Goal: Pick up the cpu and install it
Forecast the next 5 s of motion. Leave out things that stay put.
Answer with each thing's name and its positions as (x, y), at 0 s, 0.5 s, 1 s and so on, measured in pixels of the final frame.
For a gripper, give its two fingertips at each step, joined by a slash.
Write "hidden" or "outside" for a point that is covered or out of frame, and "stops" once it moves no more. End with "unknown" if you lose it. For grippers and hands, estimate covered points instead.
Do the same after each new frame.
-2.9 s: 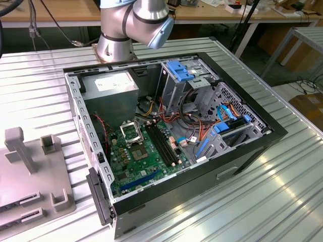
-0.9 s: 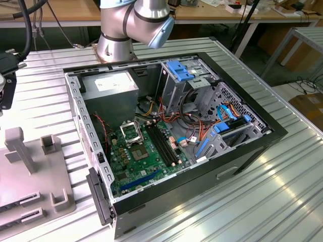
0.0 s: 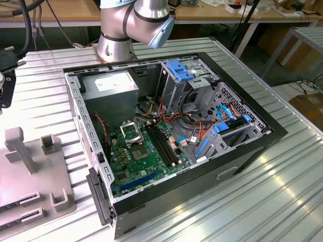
silver square CPU chip: hidden hidden hidden hidden hidden (7, 122) (11, 121) (18, 119) (25, 118) (29, 117) (31, 116)
gripper: outside outside outside (5, 123)/outside (11, 122)/outside (18, 121)/outside (25, 119)/outside (31, 118)/(5, 123) (39, 116)/(13, 121) (44, 115)/(18, 120) (46, 115)/(20, 120)

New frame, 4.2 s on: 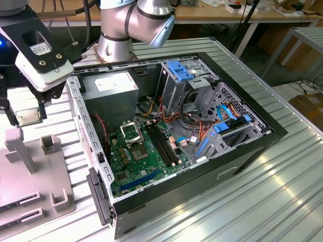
silver square CPU chip: (28, 117) (30, 117) (32, 116) (33, 116) (35, 116) (39, 115) (44, 114) (51, 112) (55, 111) (58, 111) (61, 110)
gripper: (41, 116)/(15, 121) (45, 115)/(20, 120) (46, 115)/(20, 120) (46, 115)/(21, 119) (47, 114)/(22, 119) (51, 114)/(26, 118) (57, 112)/(33, 117) (63, 111)/(39, 116) (66, 110)/(43, 115) (69, 110)/(45, 114) (72, 109)/(50, 114)

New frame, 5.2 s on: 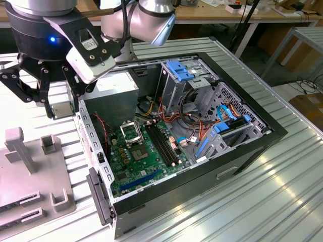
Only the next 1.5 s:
silver square CPU chip: (63, 110) (66, 109) (69, 108) (71, 108)
gripper: (73, 109)/(51, 113) (77, 108)/(54, 113) (80, 108)/(58, 112) (82, 107)/(61, 111)

